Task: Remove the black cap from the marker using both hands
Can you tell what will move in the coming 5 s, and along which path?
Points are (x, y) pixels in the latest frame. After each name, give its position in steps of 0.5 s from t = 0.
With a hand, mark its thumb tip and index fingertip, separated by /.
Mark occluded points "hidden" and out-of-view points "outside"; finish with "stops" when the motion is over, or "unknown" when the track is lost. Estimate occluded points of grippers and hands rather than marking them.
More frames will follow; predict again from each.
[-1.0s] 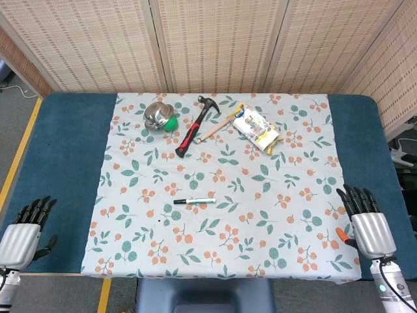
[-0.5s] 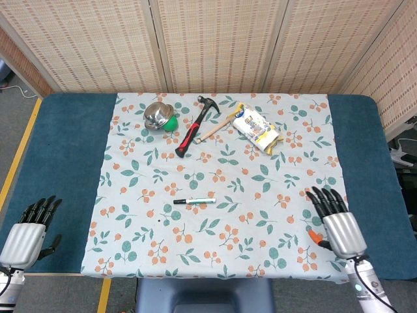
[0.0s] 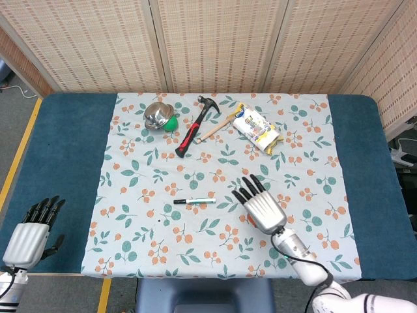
white and green marker: (198, 201) (198, 201) (197, 202) (197, 202) (197, 205) (194, 204) (192, 192) (194, 192) (190, 196) (189, 195) (187, 197)
black marker cap: (180, 202) (180, 202) (179, 202) (179, 202) (180, 209) (176, 208) (172, 194) (174, 193) (170, 198) (169, 197) (167, 198)
left robot hand: (63, 235)/(65, 200) (61, 235)/(63, 200) (61, 235)/(63, 201) (61, 235)/(63, 202) (62, 236)/(64, 202) (65, 236)/(68, 202) (105, 227)/(113, 206) (147, 203)/(152, 185) (148, 199)/(153, 185) (155, 202)/(159, 189) (162, 205)/(166, 192)
right robot hand: (248, 216)/(233, 191) (211, 207)/(205, 194) (197, 207)/(192, 194) (197, 207)/(193, 194) (199, 209)/(194, 196) (197, 208)/(191, 195) (196, 196)/(190, 183) (198, 196)/(193, 182) (195, 200)/(189, 186) (193, 199)/(187, 185) (191, 201)/(185, 187)

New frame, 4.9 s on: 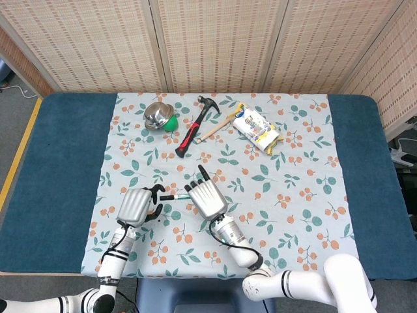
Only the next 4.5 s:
white and green marker: (187, 196) (186, 200) (186, 200) (187, 201) (189, 202) (192, 200) (205, 194) (217, 195) (221, 193) (221, 193)
black marker cap: (167, 198) (166, 201) (167, 201) (168, 204) (170, 205) (166, 198) (156, 197) (158, 207) stops
left robot hand: (161, 205)/(165, 191) (167, 204)/(169, 195) (169, 205)/(170, 196) (171, 208)/(173, 199) (172, 208)/(174, 201) (170, 202)/(172, 195) (159, 201)/(161, 193) (161, 212)/(165, 198) (154, 215)/(157, 186) (82, 231)/(79, 197)
right robot hand: (192, 200)/(186, 186) (190, 203)/(183, 189) (190, 203)/(184, 190) (191, 204)/(184, 190) (192, 205)/(185, 191) (194, 203)/(187, 190) (205, 198)/(199, 184) (215, 199)/(210, 182) (225, 202)/(219, 177) (313, 216)/(312, 184)

